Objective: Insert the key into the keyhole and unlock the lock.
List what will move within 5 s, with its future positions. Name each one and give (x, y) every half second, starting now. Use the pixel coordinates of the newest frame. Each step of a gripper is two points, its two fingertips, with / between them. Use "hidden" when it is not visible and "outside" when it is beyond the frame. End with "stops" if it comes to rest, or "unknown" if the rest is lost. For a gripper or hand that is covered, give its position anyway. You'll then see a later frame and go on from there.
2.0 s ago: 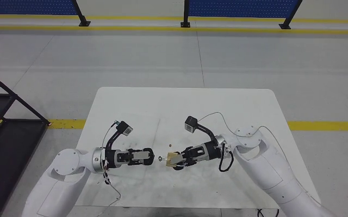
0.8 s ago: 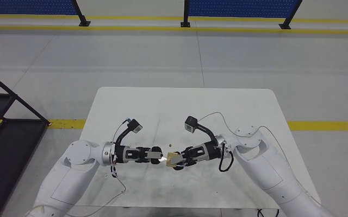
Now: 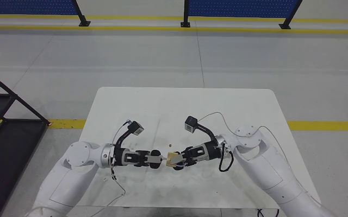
robot's left gripper: (163, 161)/(163, 161) (166, 160)/(166, 160) (166, 160)/(166, 160) (166, 162)/(166, 162) (167, 163)/(167, 163) (168, 163)/(168, 163) (168, 163)/(168, 163) (168, 164)/(168, 164) stops

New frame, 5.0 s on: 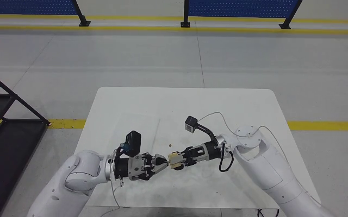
robot's left gripper: (169, 166)/(169, 167) (169, 164)/(169, 165) (170, 164)/(170, 165) (170, 164)/(171, 164) (170, 162)/(171, 162) (170, 163)/(170, 163) (170, 163)/(170, 164) (170, 164)/(170, 164) (169, 164)/(169, 164) (147, 137)/(159, 169) (121, 126)/(139, 163)

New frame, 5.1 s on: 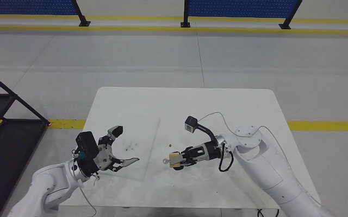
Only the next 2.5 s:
brass padlock: (177, 159) (165, 161) (163, 157) (163, 157) (163, 156) (165, 154)
silver key: (168, 161) (158, 163) (158, 158) stops
robot's right gripper: (170, 165)/(170, 165) (159, 166)/(159, 166) (159, 161)/(159, 161) (159, 160)/(162, 161) (152, 151)/(175, 160) (154, 147)/(178, 149)

